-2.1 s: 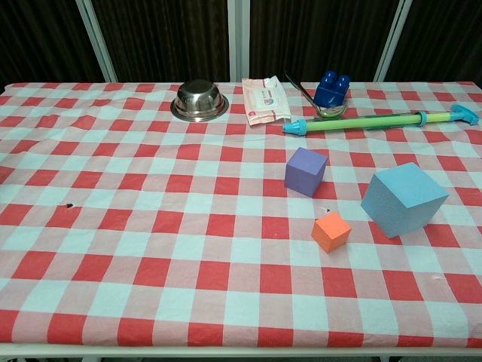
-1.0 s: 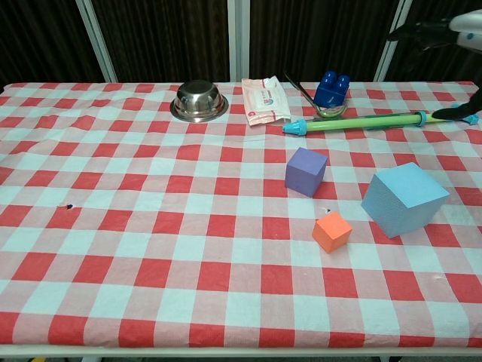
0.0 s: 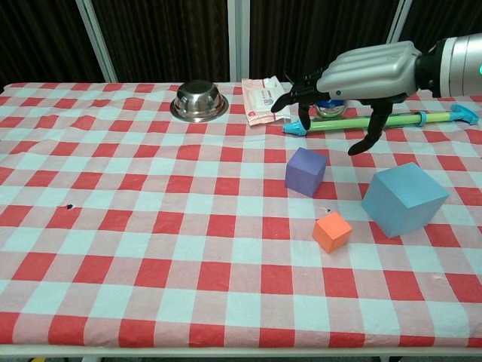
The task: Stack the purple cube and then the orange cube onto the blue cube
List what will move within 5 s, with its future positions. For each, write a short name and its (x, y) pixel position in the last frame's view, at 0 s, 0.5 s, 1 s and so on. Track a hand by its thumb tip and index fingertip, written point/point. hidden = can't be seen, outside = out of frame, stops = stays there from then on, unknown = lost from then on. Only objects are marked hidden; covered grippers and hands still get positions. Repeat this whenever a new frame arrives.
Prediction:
purple cube: (306, 172) (306, 172) (306, 172) (305, 170) (305, 156) (321, 112) (381, 101) (434, 128) (439, 151) (439, 159) (431, 162)
silver and black robot hand: (349, 153)/(272, 111) (337, 167)/(264, 129) (327, 173)/(256, 138) (321, 173)/(253, 140) (318, 158)/(253, 122) (336, 116)/(269, 67) (396, 107)/(323, 47) (448, 136)/(375, 73) (452, 159)/(384, 93) (451, 167)/(390, 99) (441, 171)/(387, 101)

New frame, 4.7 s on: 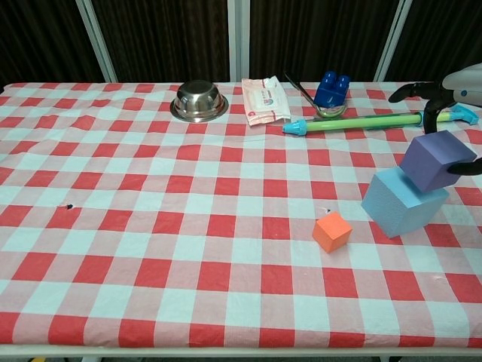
purple cube: (437, 161) (428, 163) (427, 168) stops
silver and black robot hand: (448, 170)/(389, 100) (437, 171)/(385, 101) (436, 177)/(383, 107) (437, 180)/(381, 109) (432, 177)/(361, 96) (385, 180)/(288, 105) (370, 214)/(267, 162) (374, 233)/(277, 186) (366, 244)/(272, 197) (360, 246)/(272, 201) (351, 242)/(269, 198)

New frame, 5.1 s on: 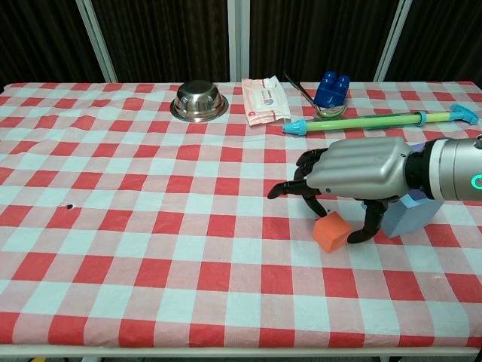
orange cube: (332, 232) (330, 230) (325, 210) (319, 131) (392, 78) (455, 101) (471, 124) (455, 131) (452, 138) (447, 143) (443, 143)
silver and black robot hand: (349, 241)/(268, 198) (342, 234)/(265, 192) (337, 216)/(260, 167) (332, 135)/(254, 65) (408, 79)/(330, 6) (474, 103)/(386, 34) (480, 128)/(401, 65) (474, 134)/(386, 73) (470, 141)/(383, 80) (465, 146)/(379, 86) (459, 146)/(377, 86)

